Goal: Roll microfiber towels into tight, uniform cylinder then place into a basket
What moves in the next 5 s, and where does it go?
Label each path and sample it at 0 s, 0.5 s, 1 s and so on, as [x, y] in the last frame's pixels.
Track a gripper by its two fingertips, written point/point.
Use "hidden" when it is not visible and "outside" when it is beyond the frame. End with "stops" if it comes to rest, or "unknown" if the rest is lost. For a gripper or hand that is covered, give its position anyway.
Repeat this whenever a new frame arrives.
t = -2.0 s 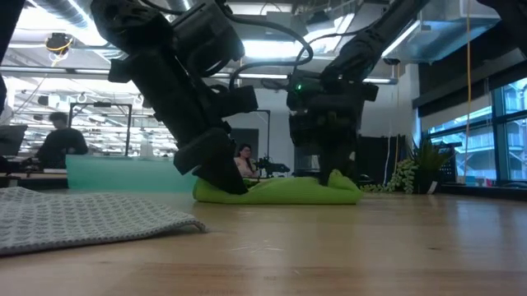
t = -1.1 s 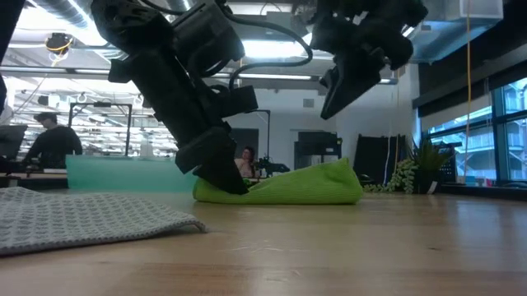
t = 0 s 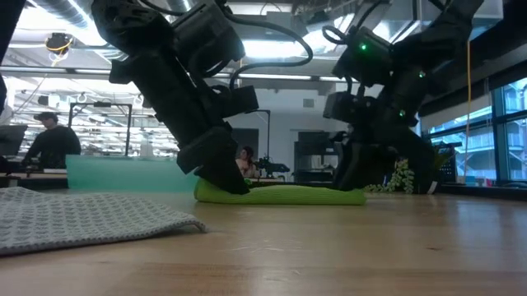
green microfiber towel: [280, 194] [282, 188] [280, 190] [278, 191] [278, 192] [280, 191] [278, 185] stops
robot's left gripper: [243, 200]/[244, 204] [243, 200]/[244, 204] [243, 200]/[244, 203] [243, 200]/[244, 203] [243, 199]/[244, 203] [236, 177]/[236, 181] [219, 171]/[216, 175] [218, 167]/[217, 173] [206, 182]/[203, 186] [217, 166]/[215, 172] [212, 178]/[209, 183]
robot's right gripper: [340, 199]/[334, 196] [339, 157]/[331, 155] [343, 202]/[334, 195] [342, 208]/[335, 201] [347, 210]/[346, 210] [344, 187]/[344, 187] [335, 170]/[335, 170] [332, 165]/[332, 165] stops

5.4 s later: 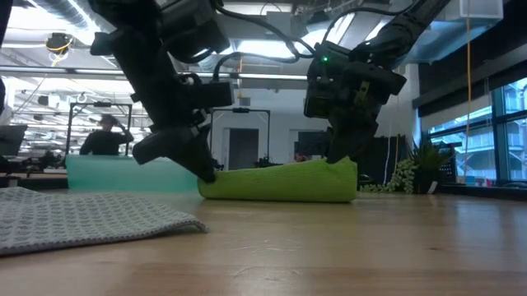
green microfiber towel: [280, 183] [282, 183] [285, 183] [291, 184] [298, 184] [301, 187] [304, 189] [307, 192] [310, 188] stops
robot's left gripper: [213, 180]/[213, 180] [222, 178]/[222, 178] [227, 173]/[227, 173] [234, 170]/[234, 170] [228, 170]/[228, 170] [239, 165]/[239, 165] [257, 161]/[257, 161] [261, 190]/[261, 190] [257, 204]/[257, 204] stops
robot's right gripper: [330, 165]/[330, 165] [330, 167]/[330, 167] [331, 168]/[331, 168] [341, 170]/[341, 170] [357, 171]/[357, 171] [362, 205]/[362, 205] [359, 205]/[359, 205] [357, 203]/[357, 203] [343, 163]/[343, 163] [341, 169]/[341, 169] [346, 171]/[346, 171]

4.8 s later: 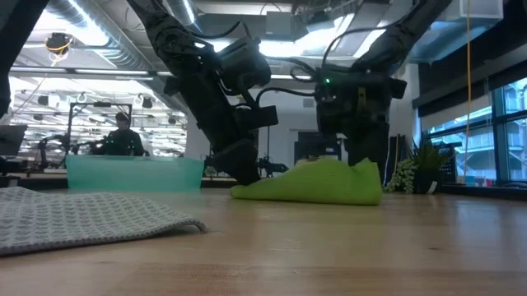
green microfiber towel: [312, 184] [308, 185] [305, 188] [302, 188] [302, 188] [301, 187] [303, 188] [304, 187] [301, 187] [298, 188] [295, 188]
robot's left gripper: [254, 206]/[254, 206] [253, 207]/[253, 207] [246, 192]/[246, 192] [247, 185]/[247, 185] [248, 178]/[249, 183] [266, 147]/[266, 148] [262, 191]/[263, 193] [261, 192]/[262, 195] [261, 192]/[262, 195] [260, 189]/[261, 191] [264, 165]/[266, 167]
robot's right gripper: [352, 170]/[352, 170] [349, 178]/[349, 178] [352, 191]/[352, 191] [350, 190]/[351, 192] [349, 187]/[352, 196] [348, 189]/[352, 197] [346, 184]/[350, 192] [341, 137]/[341, 146] [347, 184]/[345, 186] [346, 198]/[341, 198] [341, 195]/[336, 195]

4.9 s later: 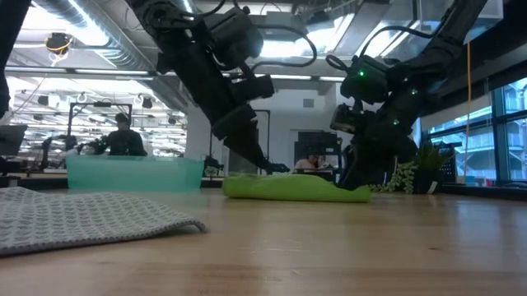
robot's left gripper: [264, 165]/[265, 167] [266, 164]/[267, 166] [281, 135]/[283, 135] [275, 129]/[276, 130] [274, 142]/[277, 143] [279, 156]/[283, 161] [278, 184]/[281, 195] [276, 187]/[280, 198] [277, 188]/[279, 197] [278, 192]/[278, 194] [278, 193]/[278, 193]
robot's right gripper: [343, 196]/[338, 196] [338, 193]/[333, 193] [337, 192]/[333, 192] stops

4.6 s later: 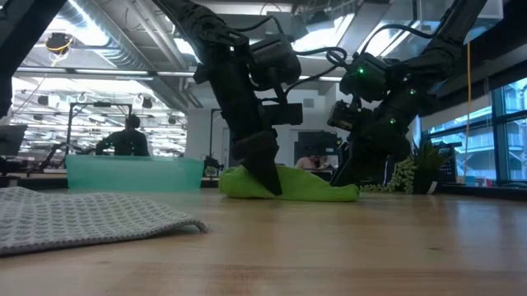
green microfiber towel: [287, 184] [286, 184] [285, 183] [281, 181] [260, 139] [230, 121] [194, 119] [158, 118] [157, 139] [156, 153] [150, 169]
robot's left gripper: [278, 193]/[278, 194] [278, 193]/[278, 193] [277, 194]/[277, 194] [271, 189]/[271, 189] [256, 138]/[256, 139] [219, 107]/[219, 107] [187, 114]/[187, 114] [160, 109]/[161, 109] [158, 131]/[158, 131] [155, 150]/[155, 151] [149, 163]/[149, 164]
robot's right gripper: [335, 190]/[330, 190] [334, 189]/[331, 190] [333, 185]/[330, 188] [342, 148]/[337, 153] [356, 95]/[349, 104] [362, 86]/[352, 96] [362, 84]/[352, 95] [362, 84]/[352, 95] [353, 75]/[345, 86] [353, 74]/[344, 85] [350, 71]/[342, 82]

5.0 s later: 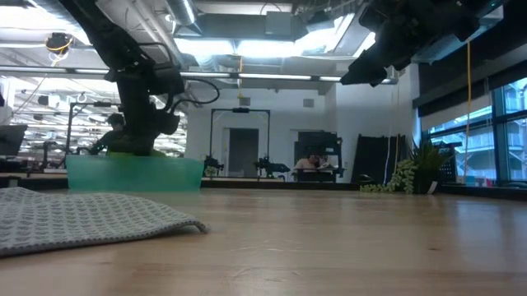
robot's left gripper: [149, 163]/[149, 164] [144, 166]/[143, 167] [148, 165]/[145, 167] [151, 164]/[148, 168] [149, 164]/[145, 168] [150, 164]/[146, 168] [150, 164]/[146, 168] [151, 164]/[145, 169] [155, 156]/[144, 169] [168, 120]/[162, 130] [157, 93]/[143, 91]
robot's right gripper: [350, 71]/[342, 82] [349, 69]/[341, 81] [346, 66]/[338, 77] [346, 66]/[338, 77] [338, 81]/[336, 85] stops

